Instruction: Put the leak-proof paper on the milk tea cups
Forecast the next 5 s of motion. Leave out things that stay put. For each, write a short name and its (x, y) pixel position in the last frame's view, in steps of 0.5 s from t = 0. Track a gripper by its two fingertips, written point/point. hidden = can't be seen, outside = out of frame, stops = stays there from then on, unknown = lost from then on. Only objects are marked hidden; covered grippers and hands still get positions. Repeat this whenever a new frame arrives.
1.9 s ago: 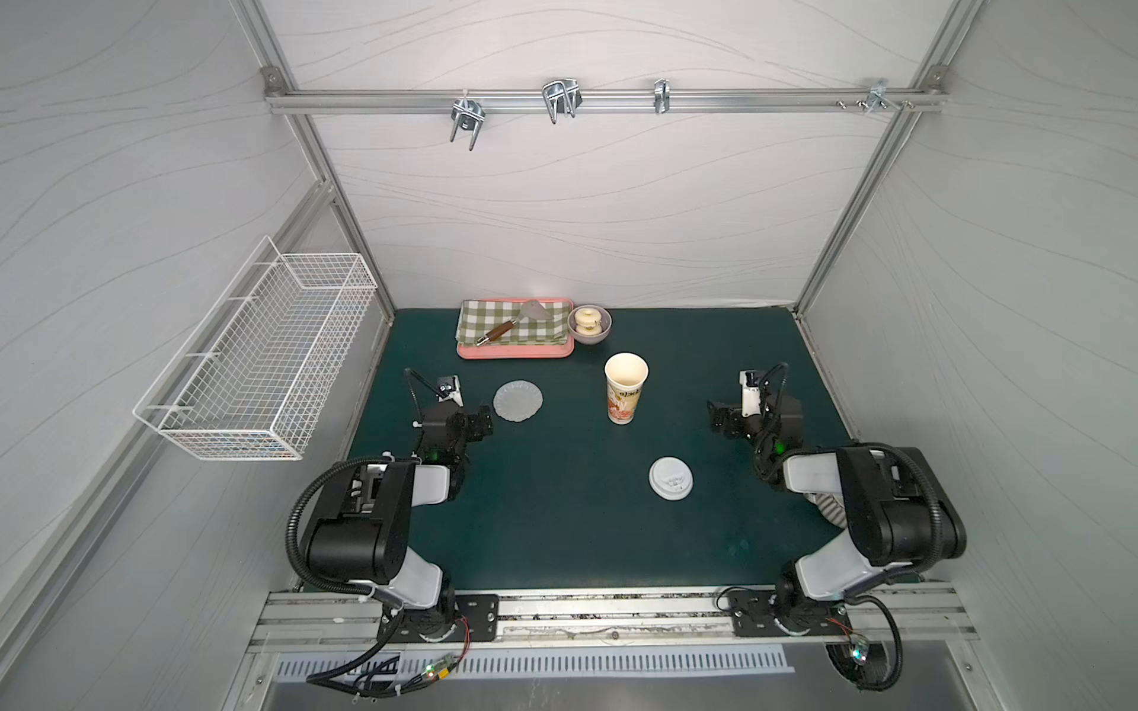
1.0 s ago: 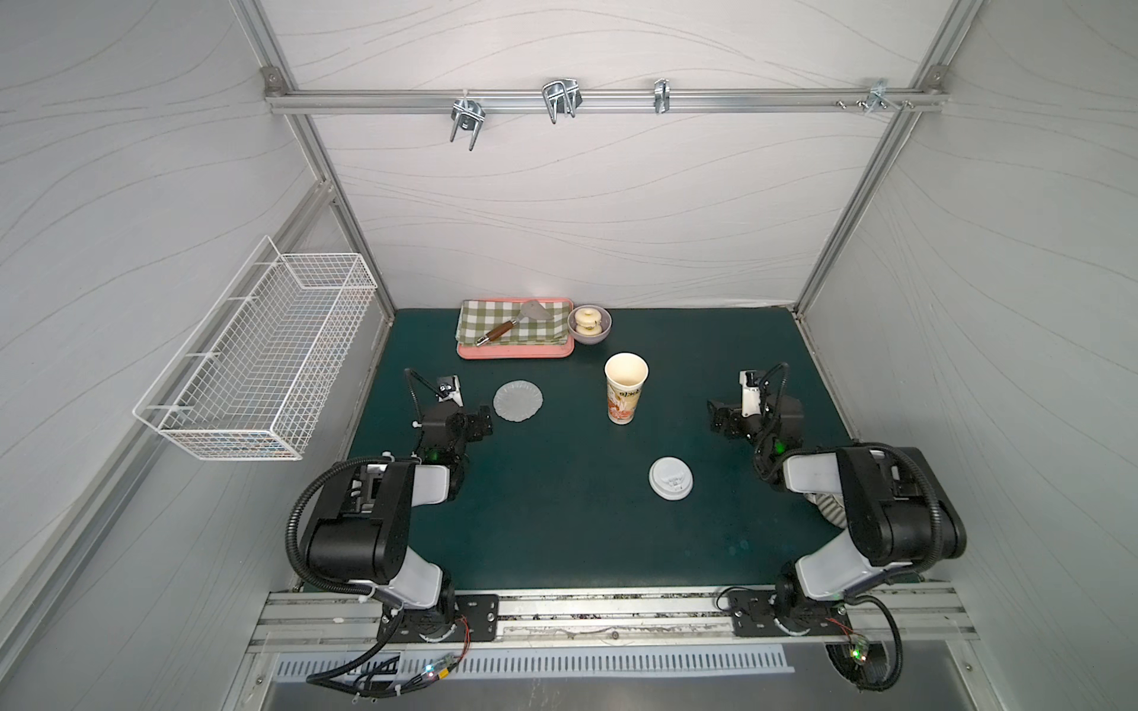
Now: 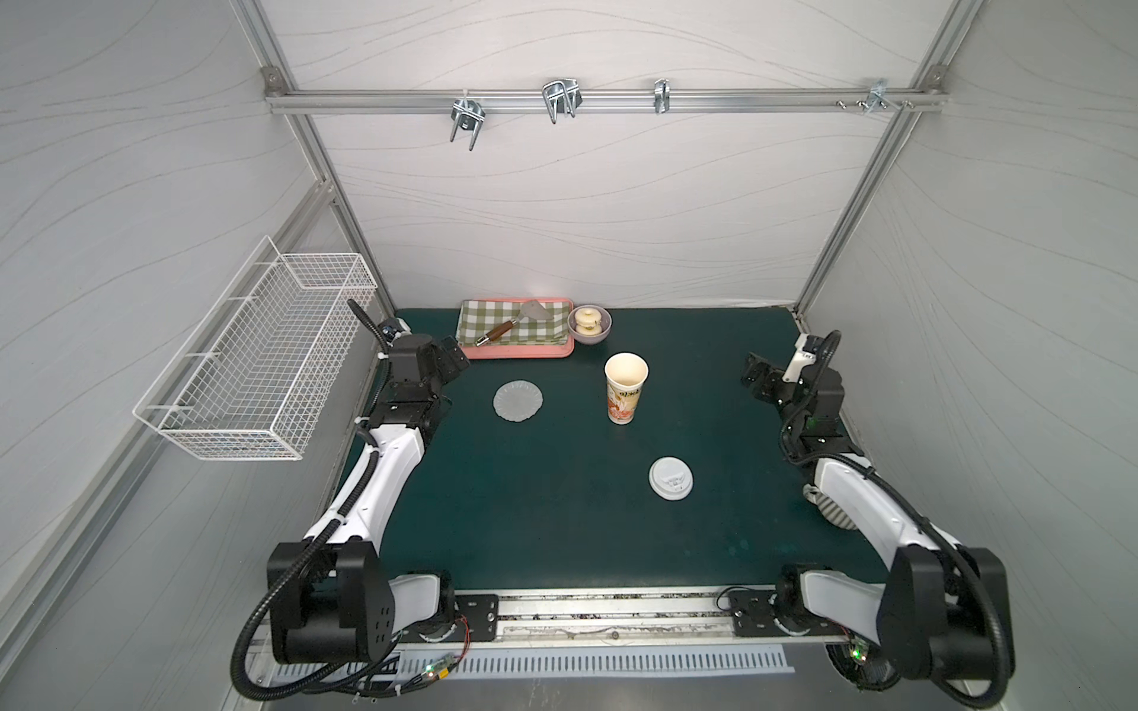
round translucent leak-proof paper: (517, 400) (517, 400) (517, 400) (522, 395) (527, 393) (528, 393) (528, 393) (531, 387) (536, 355) (588, 337) (630, 350)
left gripper: (468, 368)/(461, 347) (484, 425)/(491, 407) (496, 423)/(500, 405) (499, 405)/(501, 394) (522, 365)/(527, 356) (507, 385)/(515, 375) (504, 403)/(512, 394) (513, 390)/(517, 386) (522, 353)/(525, 348) (571, 334)/(572, 329) (608, 349)/(608, 344)
right gripper: (742, 379)/(749, 355) (715, 379)/(720, 357) (709, 387)/(713, 366) (707, 394)/(710, 373) (709, 402)/(711, 379) (711, 408)/(713, 385) stops

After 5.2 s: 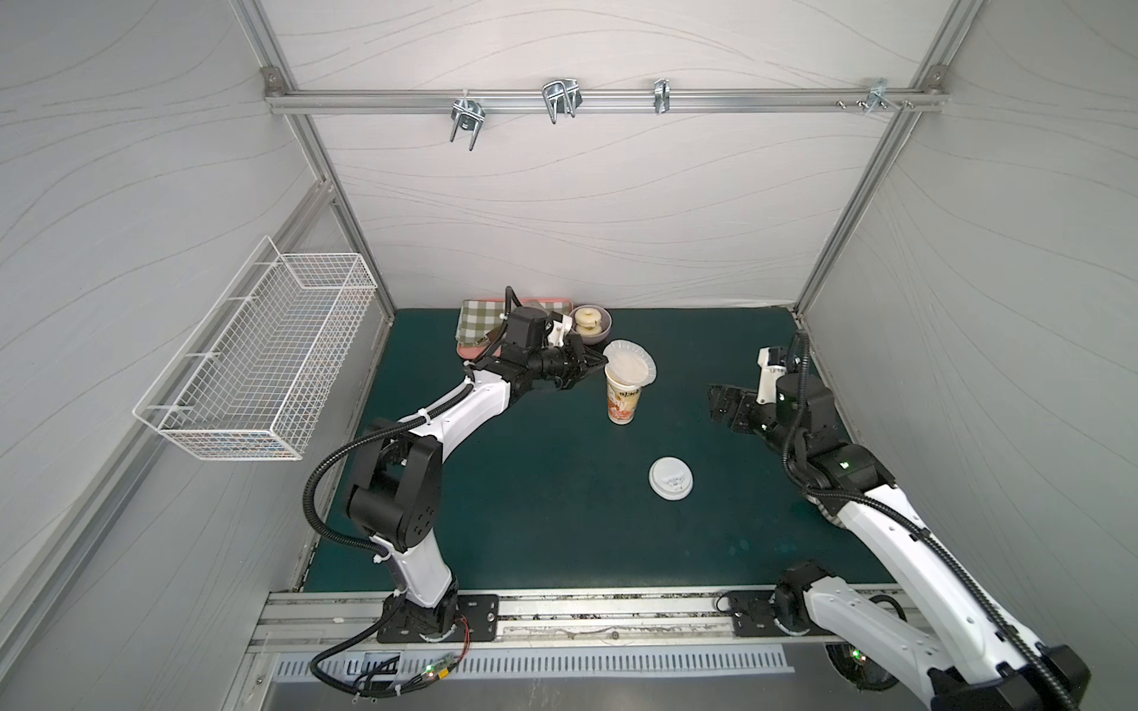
left gripper: (606, 363)/(606, 359) (607, 368)/(607, 365) (605, 371)/(605, 368) (602, 375)/(609, 365) (584, 361)/(593, 348) (569, 362)/(578, 348) stops
right gripper: (711, 411)/(713, 387) (711, 411)/(713, 388) (711, 412)/(713, 389) (709, 416)/(710, 393) (683, 456)/(679, 430) (662, 490)/(655, 462) stops

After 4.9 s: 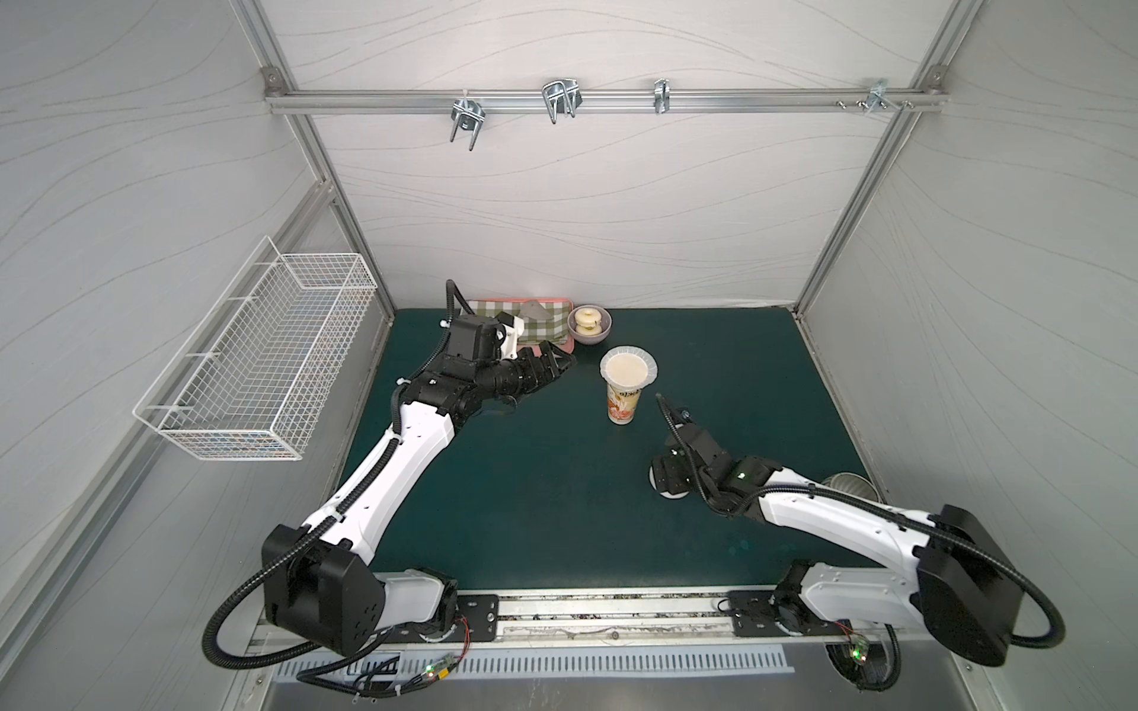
white plastic cup lid: (670, 478) (670, 478) (670, 478) (671, 476) (673, 466) (664, 412) (646, 363) (633, 358) stops
right gripper: (660, 491)/(654, 462) (658, 503)/(654, 471) (658, 503)/(653, 471) (659, 499)/(653, 469) (661, 492)/(655, 462) (656, 444)/(648, 417) (639, 394)/(630, 368) (625, 387)/(616, 360) stops

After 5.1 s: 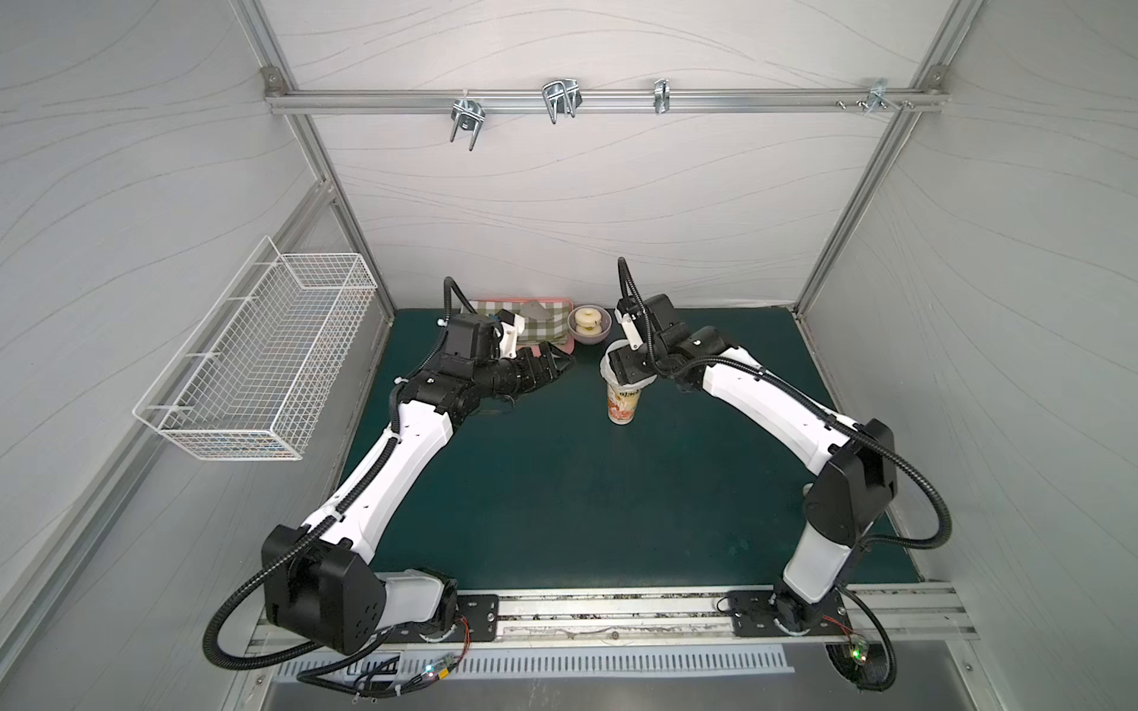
left gripper: (565, 368)/(574, 355) (565, 368)/(574, 355) (565, 368)/(574, 355) (565, 369)/(574, 356) (566, 372)/(575, 359) (571, 376)/(578, 364) (583, 374)/(592, 363) (596, 375)/(605, 364) stops

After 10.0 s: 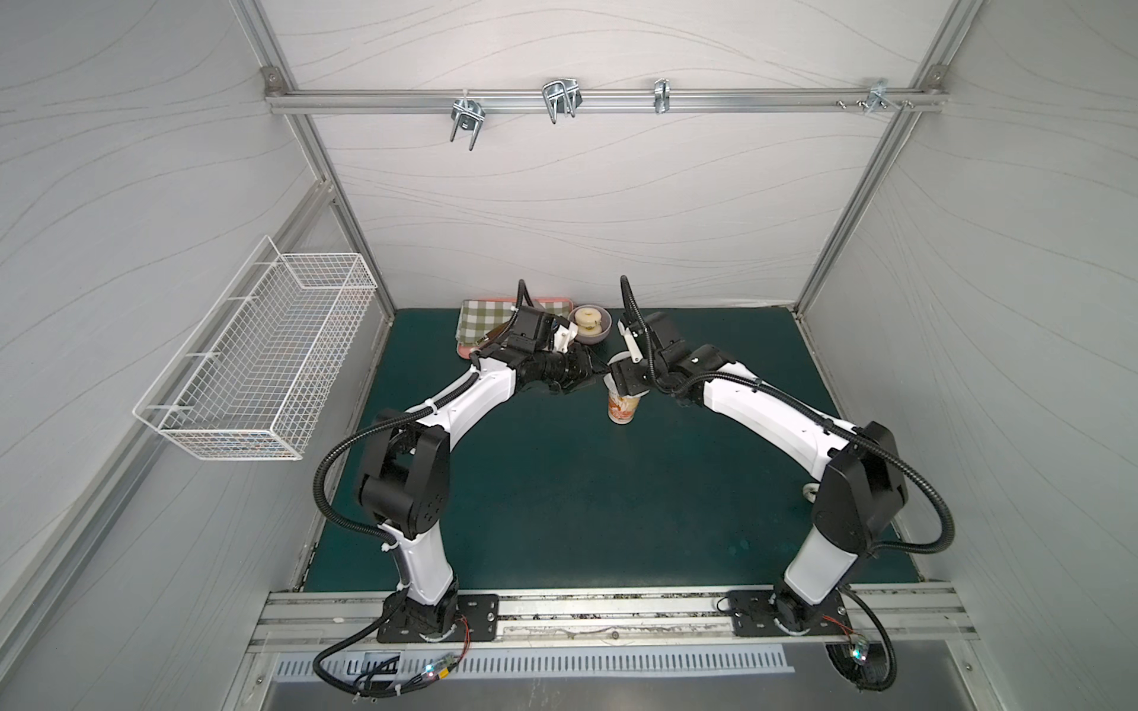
right gripper: (621, 396)/(612, 366) (621, 396)/(612, 366) (621, 396)/(612, 366) (620, 397)/(611, 366) (619, 398)/(608, 366) (627, 387)/(618, 358) (642, 378)/(655, 359) (633, 372)/(652, 360) (631, 377)/(651, 364) (632, 376)/(651, 364) (638, 363)/(658, 352)

